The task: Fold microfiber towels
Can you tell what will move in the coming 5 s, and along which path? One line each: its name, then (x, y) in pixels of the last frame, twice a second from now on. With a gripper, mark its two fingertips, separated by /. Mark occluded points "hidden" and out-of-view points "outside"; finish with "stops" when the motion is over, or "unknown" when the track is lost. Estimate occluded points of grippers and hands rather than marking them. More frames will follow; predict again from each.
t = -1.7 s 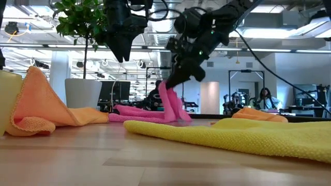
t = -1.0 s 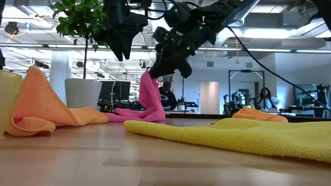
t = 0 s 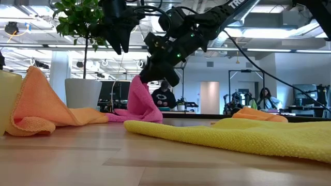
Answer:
pink microfiber towel: (139, 105) (138, 105) (137, 105) (134, 107) (134, 109) (134, 111) (134, 112) (134, 113) (133, 113) (132, 113) (130, 115)
robot's left gripper: (120, 55)/(125, 53) (120, 55)/(125, 53) (120, 55)/(125, 53) (120, 53)/(125, 49) (120, 52)/(125, 49) (123, 66)/(128, 63) (142, 91)/(148, 89) (137, 98)/(143, 98) (134, 110)/(139, 111) (114, 106)/(120, 109) (107, 101)/(113, 103)
robot's right gripper: (137, 82)/(136, 79) (135, 80)/(134, 72) (133, 80)/(129, 71) (136, 83)/(133, 75) (145, 86)/(142, 78) (184, 48)/(183, 50) (196, 26)/(196, 31) (196, 32)/(196, 37) (196, 34)/(196, 38) stops

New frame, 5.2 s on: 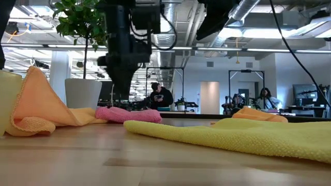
pink microfiber towel: (129, 115) (129, 115) (129, 115) (129, 115) (128, 115) (124, 112) (113, 103) (95, 92) (37, 67) (4, 70) hidden
robot's left gripper: (122, 93)/(126, 94) (134, 96)/(137, 96) (137, 108)/(136, 110) (142, 112)/(143, 116) (140, 117)/(141, 121) (136, 126)/(136, 127) (120, 108)/(120, 108) (98, 75)/(98, 75) (19, 38)/(19, 38) outside outside

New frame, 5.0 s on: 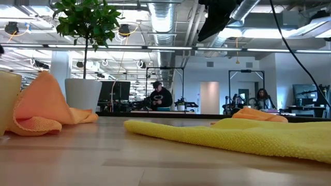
orange towel with white tag: (254, 117) (254, 117) (254, 117) (254, 117) (254, 117) (254, 117) (254, 117) (242, 117) (228, 118) stops
robot's left gripper: outside outside outside outside (17, 21)/(22, 14) (38, 30)/(44, 24) (42, 30)/(49, 24) (43, 30)/(49, 24) (46, 31)/(53, 25) (86, 39)/(93, 34) (113, 53)/(120, 49)
robot's right gripper: (199, 36)/(198, 40) (199, 36)/(198, 40) (199, 36)/(198, 40) (200, 36)/(199, 40) (222, 47)/(221, 52) (233, 82)/(234, 86) (232, 117)/(231, 117) (212, 125)/(212, 124) (184, 112)/(185, 111) (193, 52)/(193, 56) (209, 73)/(212, 79)

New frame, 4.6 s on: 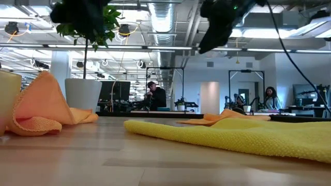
robot's left gripper: (96, 42)/(103, 37) (115, 52)/(122, 48) stops
robot's right gripper: (200, 47)/(200, 53) (212, 86)/(217, 90) (223, 116)/(230, 117) (218, 117)/(224, 118) (220, 117)/(222, 118) (223, 118)/(225, 118) (223, 118)/(225, 118) (223, 123)/(225, 123) (225, 121)/(225, 121) (226, 122)/(227, 122) (229, 122)/(232, 122)

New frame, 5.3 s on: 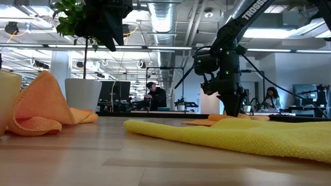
orange towel with white tag: (230, 118) (229, 118) (229, 118) (229, 118) (229, 118) (229, 118) (229, 118) (228, 117) (230, 111) (237, 106) (239, 106)
robot's left gripper: (115, 50)/(121, 45) (115, 50)/(121, 45) (115, 50)/(121, 45) (115, 51)/(121, 45) (115, 51)/(121, 45) (115, 51)/(121, 45) (115, 51)/(121, 45) (115, 50)/(121, 45) (130, 53)/(137, 47) (175, 80)/(177, 77) (186, 109)/(187, 113)
robot's right gripper: (230, 122)/(233, 122) (223, 118)/(226, 119) (227, 116)/(230, 117) (221, 116)/(223, 116) (220, 116)/(221, 116) (220, 116)/(222, 116) (220, 117)/(221, 118) (223, 120)/(223, 120) (229, 84)/(229, 84) (246, 69)/(246, 69) (250, 67)/(250, 67)

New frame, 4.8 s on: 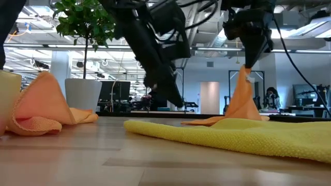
orange towel with white tag: (239, 106) (239, 106) (239, 105) (236, 104) (227, 100) (197, 77) (183, 69) (183, 72) (184, 78) (187, 84) (189, 94)
robot's left gripper: (183, 102)/(183, 105) (190, 119)/(190, 123) (186, 118)/(187, 122) (186, 124)/(187, 125) (171, 102)/(171, 102) (155, 40)/(155, 40) (148, 21)/(148, 21) (150, 20)/(150, 20) (140, 40)/(140, 40) (131, 37)/(131, 37) (126, 60)/(126, 60)
robot's right gripper: (248, 68)/(248, 68) (249, 65)/(249, 65) (249, 65)/(249, 65) (249, 65)/(249, 65) (253, 57)/(253, 57) (231, 39)/(231, 39) (214, 30)/(214, 30) (217, 24)/(217, 24) (229, 41)/(230, 41) (247, 55)/(247, 55) (257, 72)/(257, 72)

